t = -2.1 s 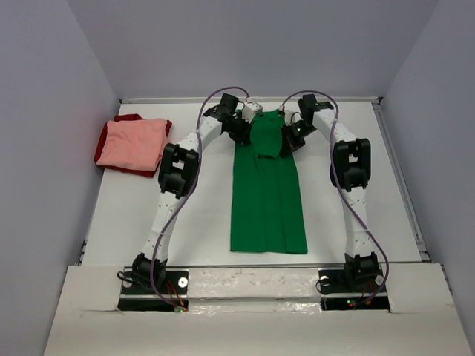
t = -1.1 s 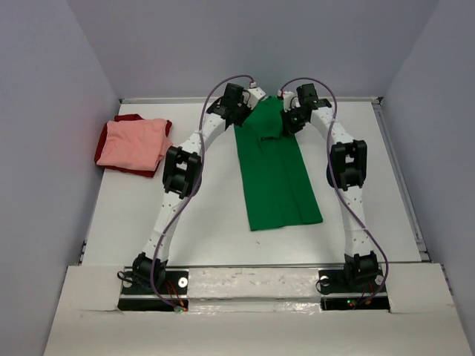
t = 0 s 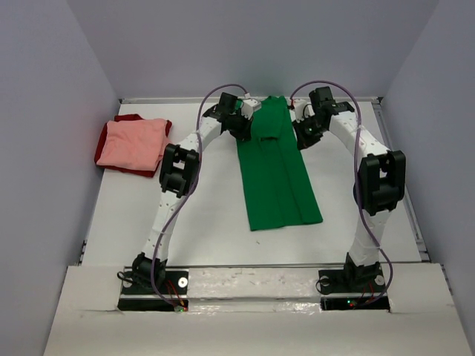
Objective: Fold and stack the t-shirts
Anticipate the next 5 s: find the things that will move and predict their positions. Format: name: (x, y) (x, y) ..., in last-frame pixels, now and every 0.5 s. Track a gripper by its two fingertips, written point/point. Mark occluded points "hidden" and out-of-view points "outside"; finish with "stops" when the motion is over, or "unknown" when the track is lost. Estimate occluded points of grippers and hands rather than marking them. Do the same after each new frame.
green t-shirt: (275, 166) (275, 166) (275, 166) (273, 164) (272, 163) (272, 163) (272, 163) (271, 162) (266, 160) (260, 159) (256, 159)
robot's left gripper: (252, 138)/(252, 138) (248, 134)/(248, 134) (245, 130)/(245, 130) (235, 124)/(235, 124) (237, 133)/(237, 133) (253, 145)/(253, 145) (254, 165)/(254, 165) (254, 166)/(254, 166) (255, 157)/(255, 157) (248, 147)/(248, 147) (241, 157)/(243, 160)
robot's right gripper: (298, 149)/(298, 149) (293, 159)/(293, 159) (293, 166)/(293, 166) (293, 166)/(293, 166) (297, 174)/(297, 174) (305, 182)/(305, 182) (308, 181)/(308, 181) (308, 182)/(308, 182) (308, 184)/(308, 184) (308, 184)/(308, 184) (301, 177)/(301, 177)

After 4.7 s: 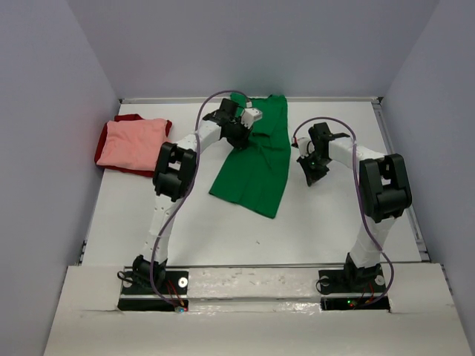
robot's left gripper: (248, 149)/(248, 149) (239, 148)/(239, 149) (230, 178)/(230, 179) (218, 181)/(230, 195) (214, 189)/(224, 194) (196, 187)/(207, 191) (208, 200)/(215, 202) (216, 210)/(223, 212) (216, 209)/(223, 210) (225, 212)/(225, 212) (225, 211)/(225, 211)
robot's right gripper: (308, 185)/(308, 185) (294, 165)/(294, 165) (291, 199)/(291, 199) (293, 207)/(297, 204) (298, 202)/(316, 191) (292, 207)/(308, 199) (285, 205)/(300, 199) (284, 205)/(298, 200) (283, 206)/(297, 200) (282, 206)/(296, 201) (285, 216)/(296, 212)

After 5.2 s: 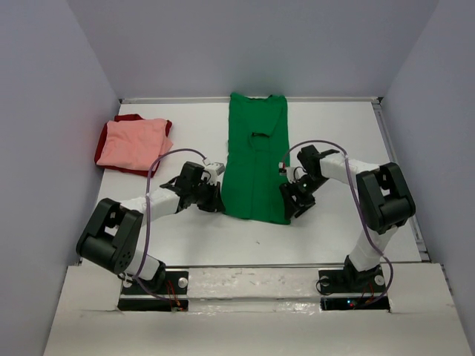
green t-shirt: (257, 159) (257, 159) (257, 159) (257, 159) (257, 159) (259, 158) (260, 159) (260, 154) (260, 147) (260, 144) (259, 143)
robot's left gripper: (225, 209)/(225, 209) (224, 207)/(224, 207) (225, 206)/(225, 206) (225, 204)/(225, 204) (227, 204)/(227, 204) (231, 197)/(231, 197) (231, 201)/(231, 201) (233, 179)/(233, 179) (235, 167)/(235, 167) (233, 157)/(233, 157) (235, 153)/(235, 153)
robot's right gripper: (285, 220)/(294, 217) (280, 227)/(287, 225) (282, 226)/(288, 224) (284, 223)/(286, 222) (286, 222)/(286, 222) (290, 208)/(290, 208) (298, 211)/(298, 211) (295, 203)/(295, 203) (294, 184)/(294, 184) (295, 167)/(295, 167) (289, 152)/(289, 152)

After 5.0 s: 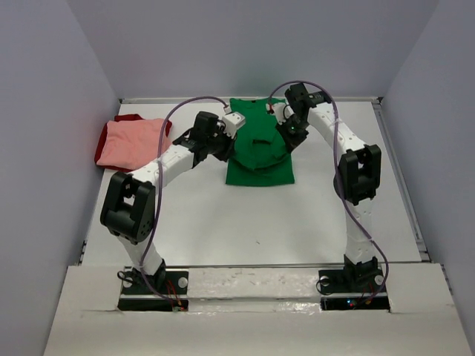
green t-shirt: (259, 143) (259, 142) (260, 141) (260, 141) (260, 140) (259, 139) (259, 139) (259, 139) (259, 139) (260, 136) (260, 132)
robot's left gripper: (235, 153)/(235, 153) (235, 144)/(235, 144) (235, 145)/(235, 145) (235, 143)/(235, 143) (234, 140)/(234, 140) (220, 98)/(239, 113) (189, 120)/(210, 134) (154, 151)/(177, 163) (142, 154)/(166, 163) (135, 154)/(160, 163) (137, 153)/(161, 163)
robot's right gripper: (289, 152)/(289, 152) (293, 148)/(293, 148) (293, 144)/(293, 144) (293, 146)/(293, 146) (286, 147)/(299, 135) (293, 129)/(310, 115) (306, 115)/(306, 115) (272, 143)/(272, 143) (261, 149)/(261, 149) (261, 148)/(261, 148) (267, 134)/(267, 134)

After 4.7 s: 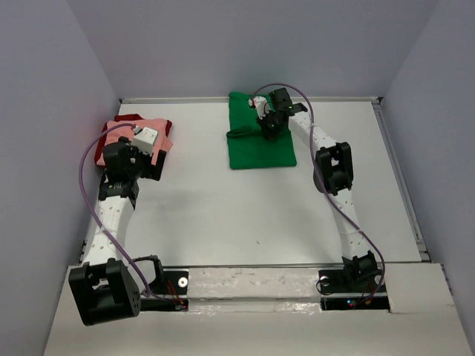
robot's left gripper: (135, 154)/(160, 163) (139, 155)/(163, 165) (144, 155)/(168, 165) (145, 155)/(168, 165) (145, 155)/(169, 165) (145, 155)/(169, 165) (147, 157)/(169, 167) (147, 159)/(170, 168) (148, 161)/(170, 170) (150, 148)/(173, 157) (196, 167)/(210, 172)
robot's right gripper: (264, 137)/(264, 137) (269, 124)/(269, 124) (279, 129)/(279, 129) (283, 124)/(283, 124) (287, 129)/(287, 129) (286, 129)/(286, 129) (286, 134)/(286, 134) (285, 128)/(285, 128) (285, 128)/(285, 128) (291, 123)/(302, 113) (306, 150)/(318, 143)

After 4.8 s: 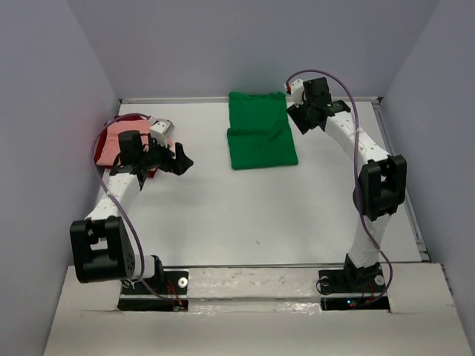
robot's left gripper: (175, 154)/(193, 161) (215, 168)/(223, 170) (228, 169)/(235, 170) (235, 168)/(242, 168) (233, 167)/(236, 167) (237, 169)/(237, 169) stops
robot's right gripper: (304, 126)/(316, 117) (302, 160)/(313, 155) (301, 162)/(311, 157) (305, 158)/(314, 154) (306, 158)/(314, 154) (298, 161)/(304, 159) (292, 167)/(297, 166) (293, 168)/(297, 167) (295, 168)/(299, 167) (295, 161)/(300, 159) (294, 163)/(298, 162)

